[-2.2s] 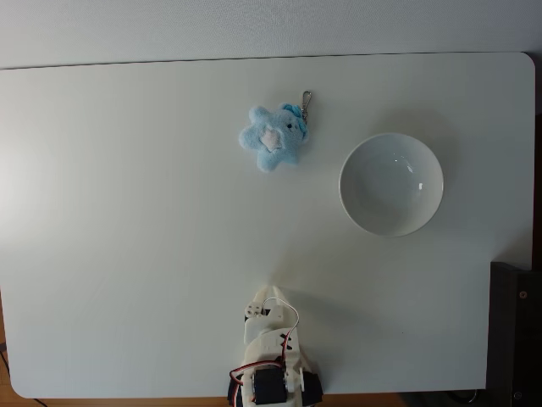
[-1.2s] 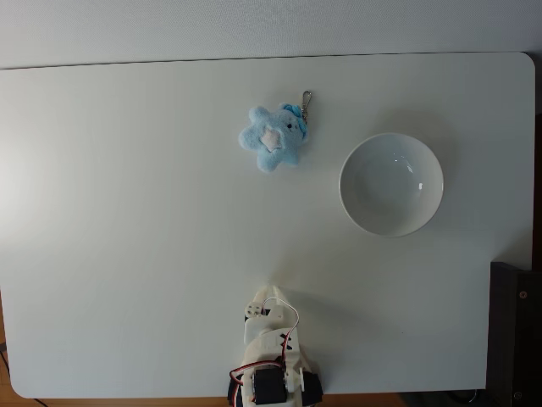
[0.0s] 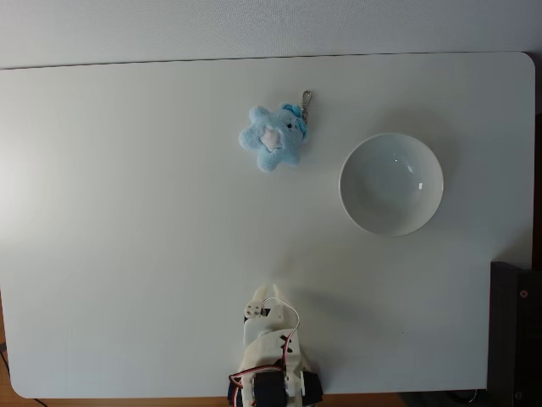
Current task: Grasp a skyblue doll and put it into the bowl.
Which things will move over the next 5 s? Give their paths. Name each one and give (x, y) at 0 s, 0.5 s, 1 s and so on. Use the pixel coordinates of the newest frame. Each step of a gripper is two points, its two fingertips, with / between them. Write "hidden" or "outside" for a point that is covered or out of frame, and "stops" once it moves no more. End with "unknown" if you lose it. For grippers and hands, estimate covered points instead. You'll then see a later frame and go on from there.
gripper: (264, 259)/(264, 259) (262, 254)/(262, 255) (267, 264)/(267, 265) (308, 221)/(302, 236) (328, 186)/(310, 226) (334, 141)/(315, 194) (335, 103)/(317, 162) (298, 97)/(292, 155) (298, 114)/(291, 170) (298, 103)/(296, 151) (286, 96)/(286, 106)

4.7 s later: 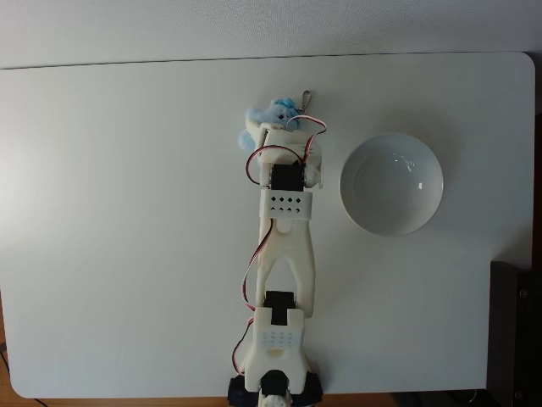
sky-blue plush doll: (271, 132) (277, 128) (284, 116) (297, 124) (357, 140) (408, 156) (417, 166) (406, 169) (396, 172) (390, 176) (384, 180)
gripper: (292, 99)/(292, 129) (286, 93)/(286, 103) (291, 67)/(291, 78) (298, 71)/(298, 83) (385, 87)/(379, 100) (460, 116)/(450, 127) (457, 123)/(447, 133) (443, 127)/(435, 137) (433, 137)/(425, 148) (433, 141)/(398, 185) (432, 145)/(390, 199)

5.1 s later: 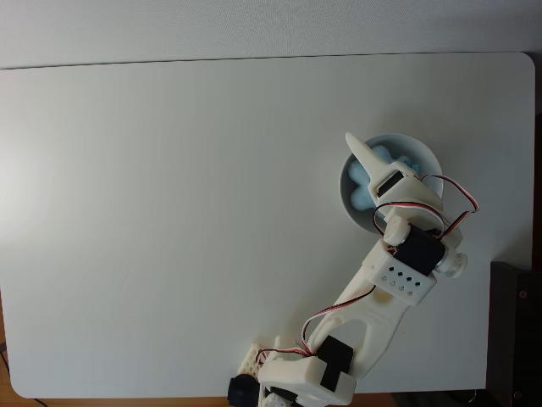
gripper: (432, 146)/(390, 199) (441, 141)/(400, 190) (439, 125)/(433, 133) (310, 116)/(309, 123) (249, 238)/(252, 241) (254, 270)/(256, 274) (259, 242)/(261, 245) (261, 256)/(262, 259) (264, 253)/(265, 256) stops

